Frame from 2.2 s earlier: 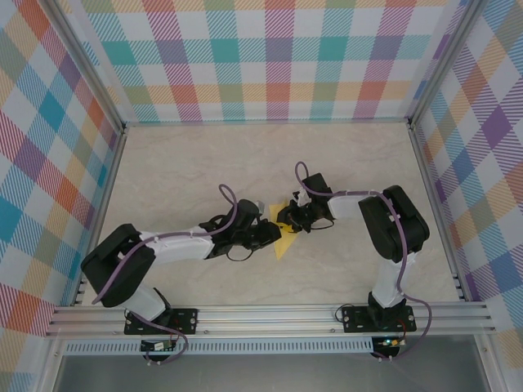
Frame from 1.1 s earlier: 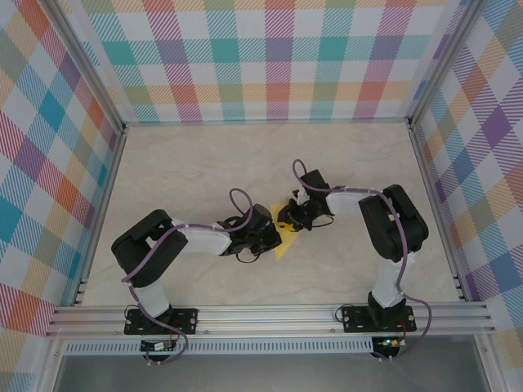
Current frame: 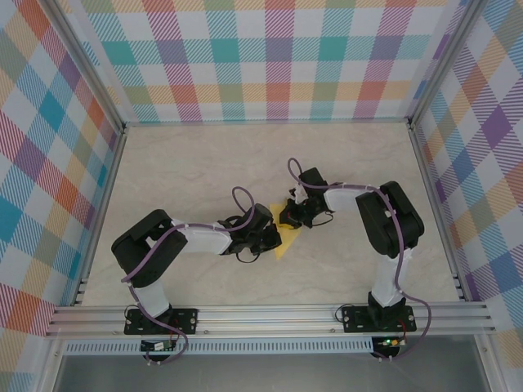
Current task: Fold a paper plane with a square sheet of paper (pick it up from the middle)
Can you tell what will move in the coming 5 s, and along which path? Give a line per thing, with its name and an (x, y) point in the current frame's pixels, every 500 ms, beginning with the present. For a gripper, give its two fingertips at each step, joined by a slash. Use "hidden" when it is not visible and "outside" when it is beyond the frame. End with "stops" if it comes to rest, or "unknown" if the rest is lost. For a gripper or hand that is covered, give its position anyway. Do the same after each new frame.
robot's left gripper: (278, 243)/(278, 243) (278, 243)/(278, 243) (278, 243)/(278, 243) (276, 246)/(276, 246) (277, 246)/(277, 246) (277, 246)/(277, 246) (277, 246)/(277, 246) (277, 246)/(277, 246) (276, 247)/(277, 246) (279, 233)/(283, 231) (281, 245)/(285, 243)
robot's right gripper: (280, 224)/(280, 224) (282, 217)/(282, 217) (291, 200)/(292, 200) (293, 190)/(293, 190) (282, 222)/(282, 222) (287, 213)/(287, 213) (294, 197)/(294, 197) (279, 209)/(279, 209) (283, 222)/(283, 222) stops

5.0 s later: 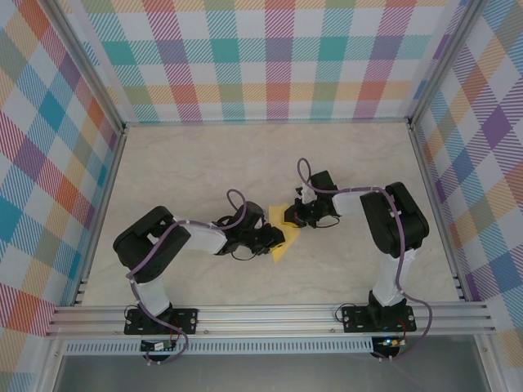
robot's left gripper: (281, 245)/(285, 242) (283, 252)/(287, 249) (284, 262)/(288, 261) (268, 259)/(273, 257) (257, 223)/(268, 218) (263, 225)/(275, 223) (262, 229)/(273, 227) stops
robot's right gripper: (283, 222)/(283, 222) (283, 222)/(283, 222) (283, 222)/(283, 222) (284, 221)/(285, 222) (292, 211)/(301, 216) (293, 224)/(302, 229) (292, 225)/(299, 230) (294, 224)/(303, 230) (294, 227)/(301, 233) (286, 223)/(293, 229) (280, 211)/(289, 218)

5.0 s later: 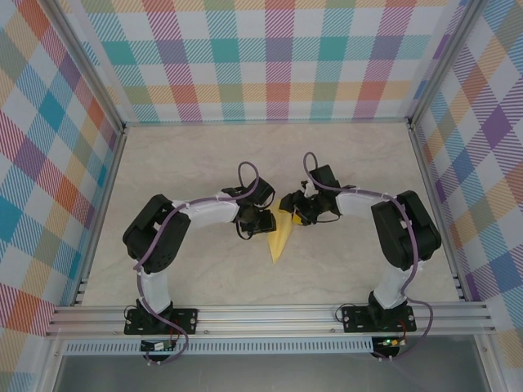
yellow folded paper: (278, 227) (276, 228) (275, 229) (274, 229) (273, 226) (295, 213) (314, 217) (288, 224) (278, 231) stops
robot's left gripper: (262, 231)/(271, 230) (262, 231)/(271, 230) (262, 231)/(270, 230) (261, 232)/(269, 230) (257, 233)/(265, 231) (232, 219)/(243, 215) (213, 224)/(224, 218) (202, 227)/(213, 219) (203, 228)/(216, 220) (237, 232)/(249, 225) (247, 230)/(259, 223)
robot's right gripper: (279, 210)/(289, 218) (280, 219)/(288, 226) (279, 221)/(287, 228) (277, 219)/(282, 224) (277, 214)/(278, 215) (297, 196)/(298, 196) (311, 195)/(311, 195) (270, 222)/(276, 218) (264, 213)/(276, 212) (275, 222)/(277, 223) (285, 227)/(287, 228)

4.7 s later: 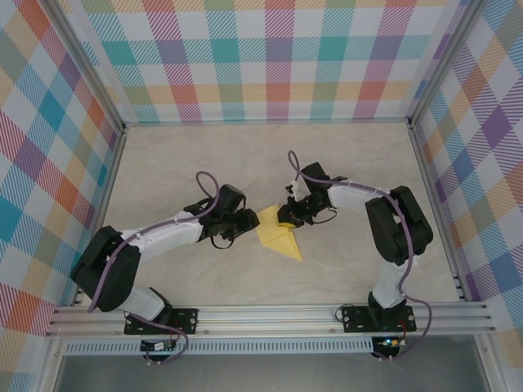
robot's left gripper: (243, 229)/(254, 223) (249, 229)/(261, 222) (254, 230)/(266, 222) (256, 225)/(268, 217) (262, 222)/(272, 215) (267, 226)/(273, 219) (270, 222)/(271, 220) (267, 216)/(268, 215) stops
robot's right gripper: (277, 223)/(279, 224) (285, 226)/(287, 228) (286, 225)/(287, 226) (286, 225)/(288, 226) (286, 224)/(288, 226) (286, 223)/(288, 226) (288, 221)/(292, 225) (302, 215)/(310, 219) (280, 245)/(291, 238) (278, 250)/(288, 239) (281, 243)/(285, 238)

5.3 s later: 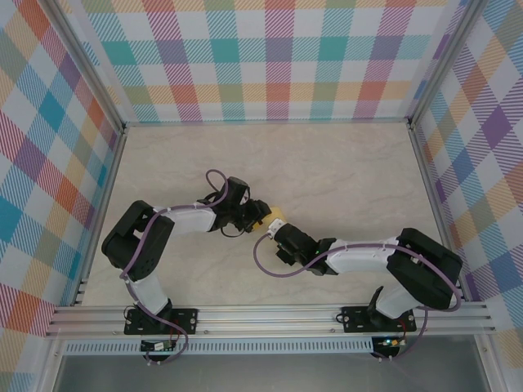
yellow folded paper: (282, 229) (282, 229) (282, 229) (281, 229) (278, 227) stops
robot's left gripper: (261, 222)/(269, 214) (264, 220)/(267, 216) (265, 216)/(265, 216) (264, 216)/(264, 216) (253, 223)/(263, 215) (234, 222)/(252, 208) (232, 226)/(250, 213) (232, 229)/(250, 216) (242, 226)/(254, 217) (271, 229)/(279, 224) (275, 226)/(284, 221)

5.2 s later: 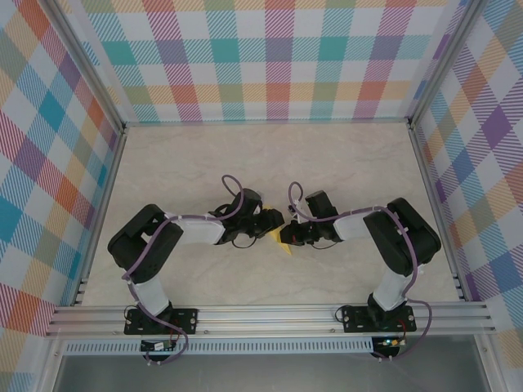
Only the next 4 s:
robot's right gripper: (278, 240)/(278, 240) (277, 240)/(279, 240) (280, 240)/(282, 240) (282, 246)/(282, 246) (283, 250)/(285, 250) (283, 248)/(287, 249) (283, 246)/(283, 247) (281, 251)/(283, 252) (278, 252)/(282, 253)

